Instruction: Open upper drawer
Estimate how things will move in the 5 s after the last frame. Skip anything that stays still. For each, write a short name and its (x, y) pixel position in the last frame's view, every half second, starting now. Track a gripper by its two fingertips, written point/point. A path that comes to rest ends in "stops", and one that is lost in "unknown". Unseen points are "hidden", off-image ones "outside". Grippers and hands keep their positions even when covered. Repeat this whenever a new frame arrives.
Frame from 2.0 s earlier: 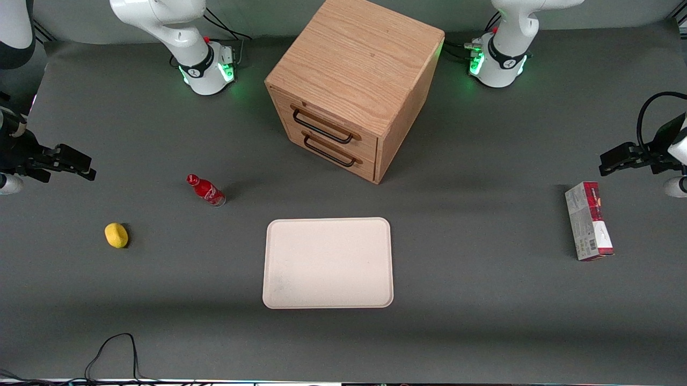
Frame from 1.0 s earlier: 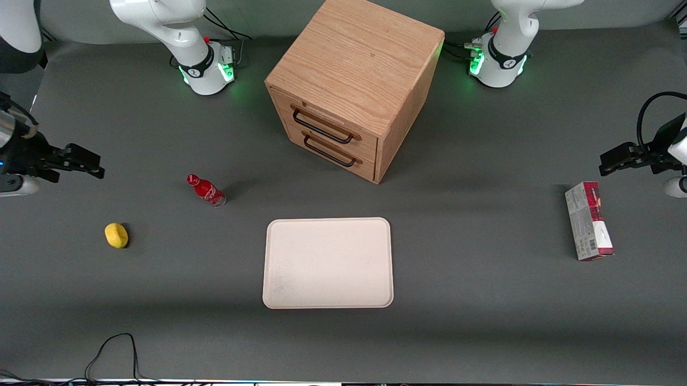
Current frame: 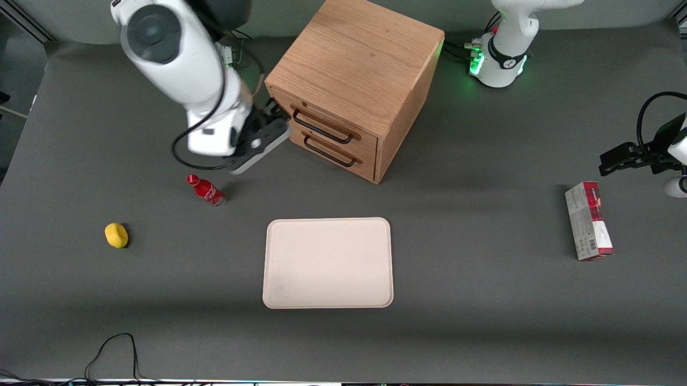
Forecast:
wooden drawer with black handle: (348, 88) (348, 88) (348, 88) (348, 88) (348, 88) (348, 88) (346, 91) (345, 92) (344, 95) (332, 113) (325, 126)
gripper: (251, 158)/(284, 133) (295, 135)/(321, 108) (302, 135)/(322, 103) (298, 143)/(316, 111) (304, 155)/(321, 125) (305, 160)/(322, 131) (303, 163)/(320, 135) (301, 166)/(318, 138) (300, 169)/(317, 141) (287, 188)/(306, 159) (278, 202)/(297, 174)

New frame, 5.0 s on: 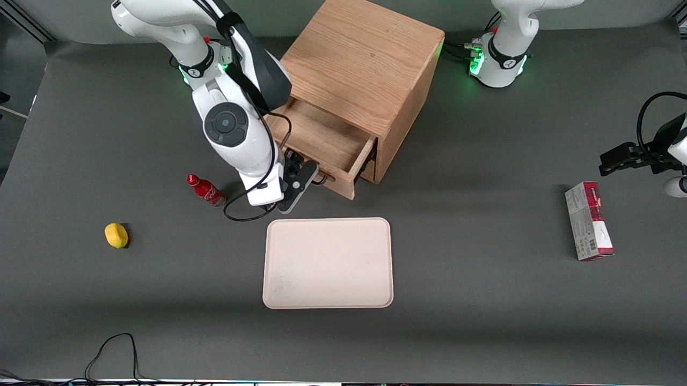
wooden drawer with black handle: (324, 127) (315, 141) (306, 155) (303, 160) stops
gripper: (277, 203)/(297, 175) (265, 218)/(286, 190) (251, 230)/(274, 203) (244, 238)/(267, 211) (241, 236)/(265, 208) (210, 227)/(241, 197) (155, 197)/(197, 181) (105, 187)/(150, 178) (56, 174)/(100, 171) (49, 167)/(91, 165) (53, 175)/(95, 174)

